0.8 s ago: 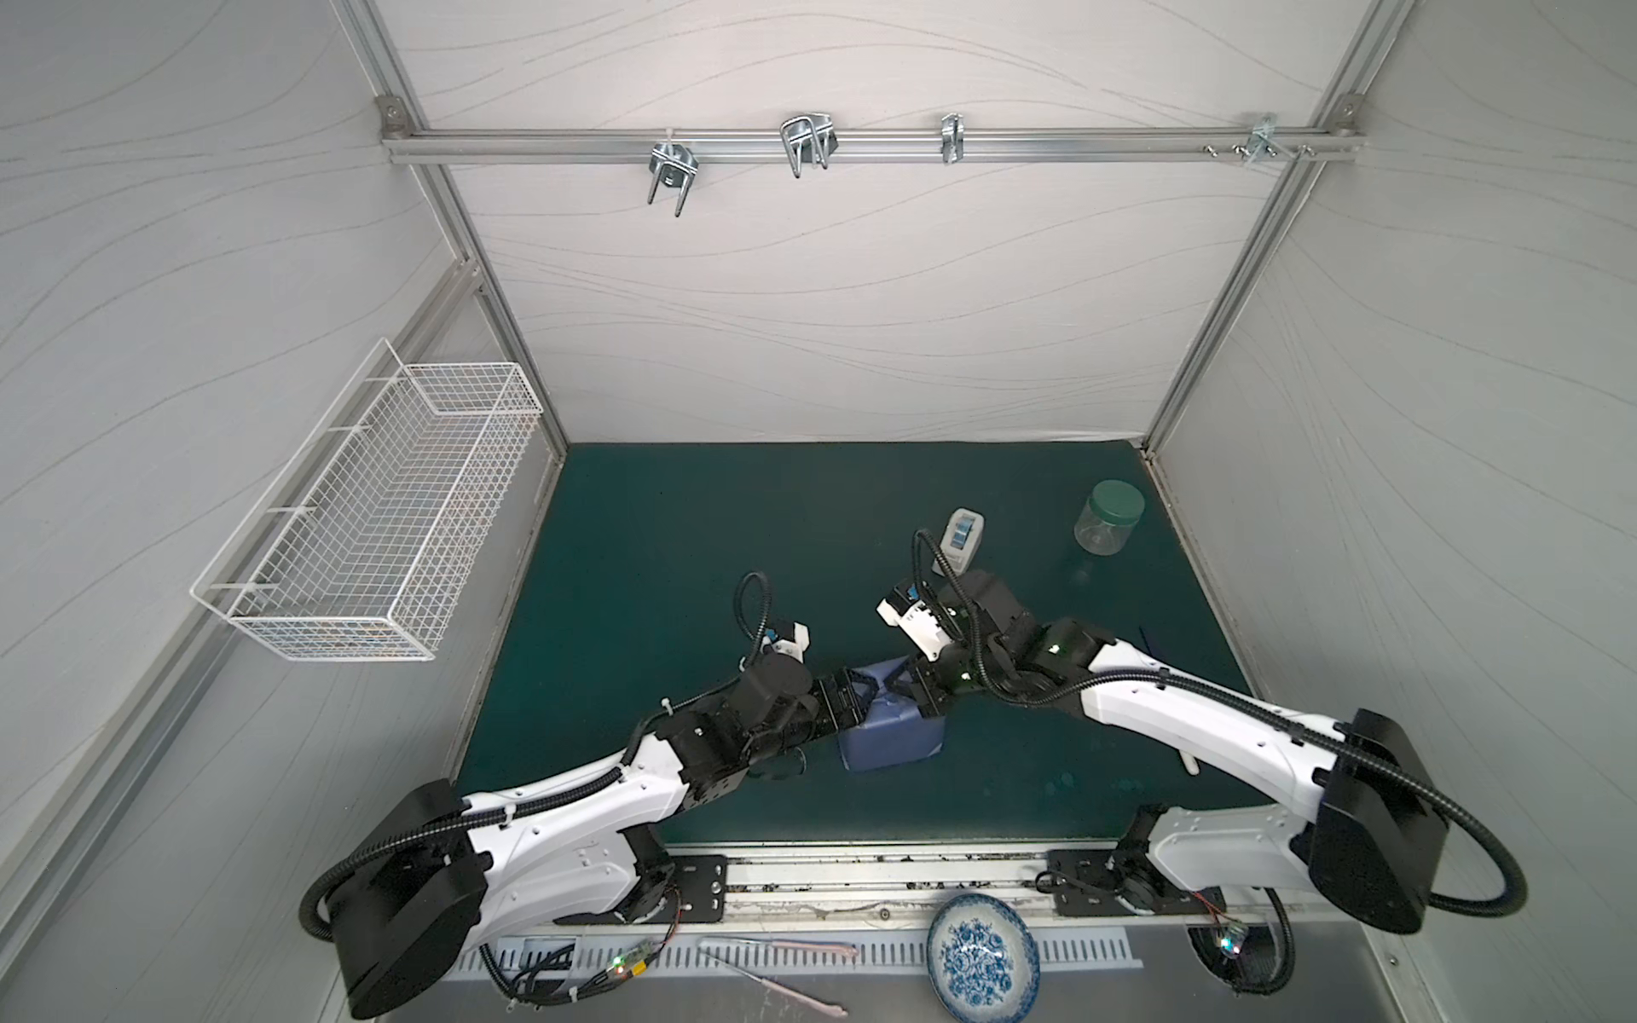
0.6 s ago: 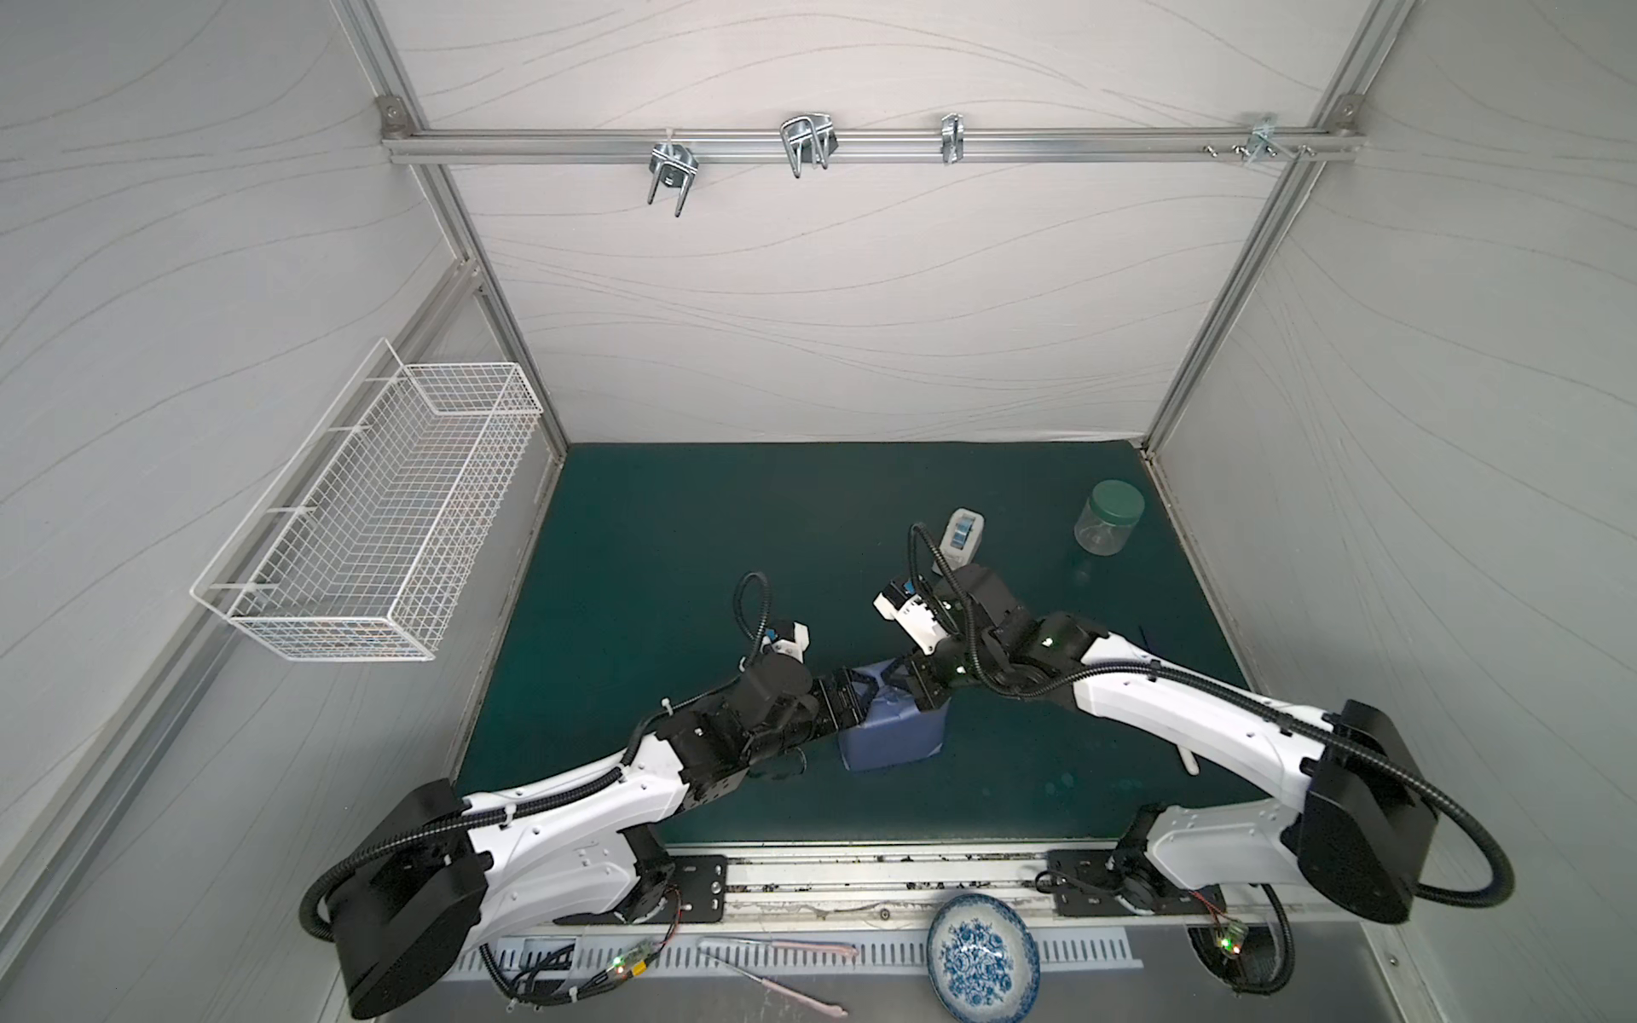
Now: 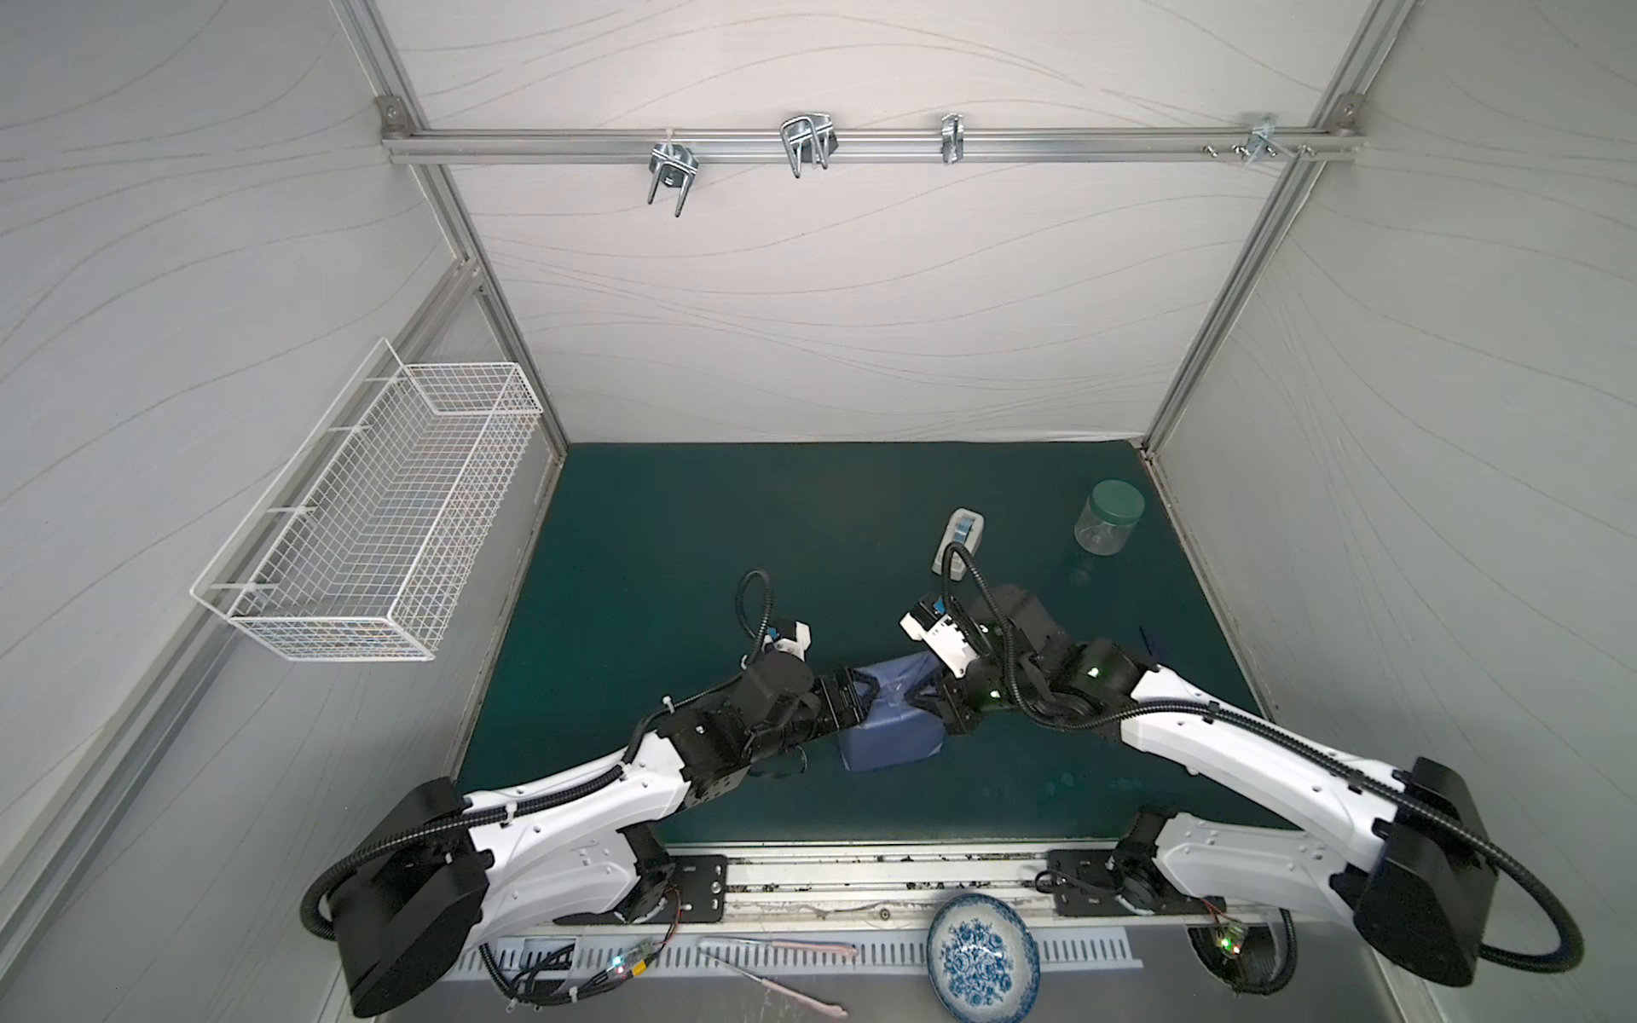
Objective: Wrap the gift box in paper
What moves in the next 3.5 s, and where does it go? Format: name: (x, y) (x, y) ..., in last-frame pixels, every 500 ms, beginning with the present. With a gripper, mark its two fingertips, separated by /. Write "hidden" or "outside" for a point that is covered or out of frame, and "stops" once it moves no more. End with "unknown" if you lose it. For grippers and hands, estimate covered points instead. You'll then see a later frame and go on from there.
blue wrapped gift box: (893, 711) (888, 714) (890, 714) (893, 711) (877, 696) (857, 634) stops
robot's left gripper: (830, 702)/(876, 687) (831, 702)/(877, 687) (830, 701)/(877, 687) (818, 688)/(872, 677) (771, 626)/(824, 609) (690, 618)/(753, 604) (624, 614)/(686, 607) (645, 589)/(703, 585)
robot's right gripper: (903, 699)/(903, 699) (891, 704)/(892, 703) (896, 718)/(896, 718) (912, 749)/(914, 747) (882, 693)/(884, 692) (946, 586)/(979, 579) (1019, 593)/(1079, 587) (1030, 584)/(1089, 584)

